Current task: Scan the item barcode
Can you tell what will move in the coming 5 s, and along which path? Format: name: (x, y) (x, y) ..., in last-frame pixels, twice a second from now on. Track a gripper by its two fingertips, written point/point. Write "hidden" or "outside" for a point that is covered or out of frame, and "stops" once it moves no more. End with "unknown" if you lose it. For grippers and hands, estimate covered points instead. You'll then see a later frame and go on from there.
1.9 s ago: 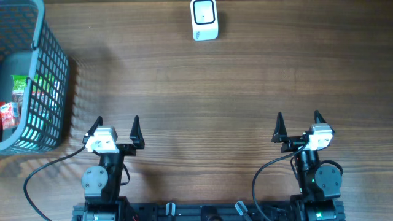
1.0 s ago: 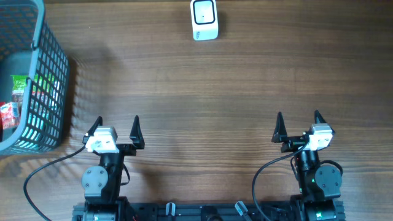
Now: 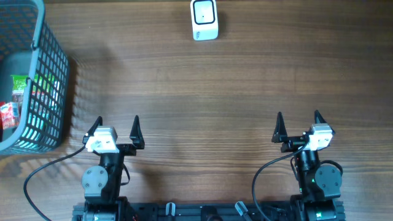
robot's left gripper: (103, 117)/(135, 117) (103, 117)/(135, 117) (103, 117)/(135, 117) (103, 117)/(135, 117) (103, 117)/(135, 117) (120, 125)/(147, 127) (83, 53)/(125, 53) outside/(35, 30) outside outside/(6, 95) (5, 119)/(28, 100)

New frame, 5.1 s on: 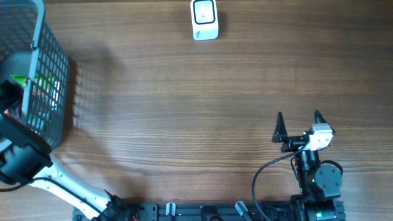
small red tissue pack: (10, 115) hidden hidden (168, 75) (208, 95) (222, 103) stops
robot's left gripper: (6, 118)/(27, 100) (14, 114)/(20, 109) outside (161, 66)/(167, 64) (218, 98)/(225, 98) (214, 99)/(238, 100) (109, 14)/outside outside outside (4, 94)/(29, 74) (17, 99)/(43, 84)

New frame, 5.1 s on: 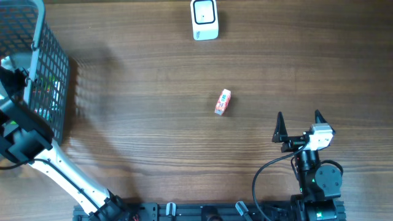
green candy bag: (31, 99) (29, 100) (1, 68) (95, 91) (172, 111) (176, 118) (175, 118) (171, 123) (169, 123) (168, 122) (166, 122)
robot's left gripper: (19, 101)/(45, 86) (39, 97)/(40, 96) outside (87, 52)/(87, 52) (173, 107)/(177, 106) (165, 95)/(189, 90) (174, 122)/(177, 121) (173, 105)/(183, 104) (181, 110)/(195, 109) (170, 104)/(199, 102) (173, 122)/(178, 122)

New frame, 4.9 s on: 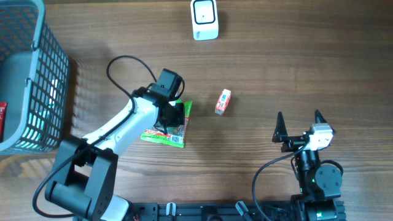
green candy bag: (166, 122) (163, 122) (162, 121) (162, 120) (167, 120) (176, 120) (179, 120) (183, 120) (186, 120) stops
robot's left gripper: (173, 120)/(178, 120) (166, 113)/(187, 112) (167, 138)/(168, 138) (158, 119)/(168, 117) (137, 126)/(150, 123) (159, 129)/(170, 125) (149, 125)/(149, 125) (166, 121)/(166, 121) (153, 90)/(157, 88) outside/(3, 62) (10, 135)/(23, 105)

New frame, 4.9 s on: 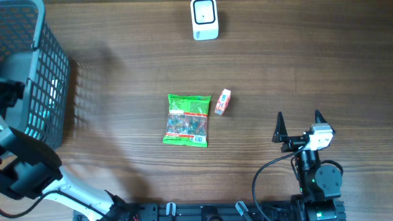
pale teal wipes packet: (47, 98) (47, 98) (47, 98) (42, 100) (41, 101) (37, 102) (31, 105) (31, 105) (31, 105) (31, 105) hidden
robot's left gripper: (4, 129)/(21, 100) (28, 145)/(38, 117) (28, 139)/(37, 112) (28, 128)/(37, 100) (32, 130)/(40, 103) (12, 113)/(17, 97) outside (18, 119)/(7, 89) (34, 120)/(19, 97) (38, 120)/(27, 102) outside

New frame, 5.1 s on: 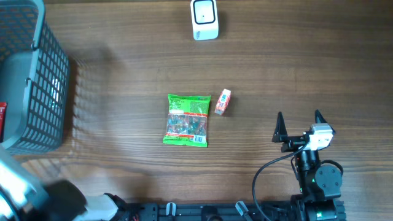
pale teal wipes packet: hidden (112, 80) (145, 116) (144, 116) (144, 120) (142, 124) (140, 133) stops
robot's left gripper: outside (100, 73)/(110, 64) (139, 111)/(151, 107) (141, 108)/(141, 108) (133, 119)/(144, 115) (146, 114)/(146, 114) (138, 123)/(152, 118) (145, 136)/(146, 136) (143, 133)/(149, 131) (136, 135)/(137, 135) (136, 140)/(136, 139)

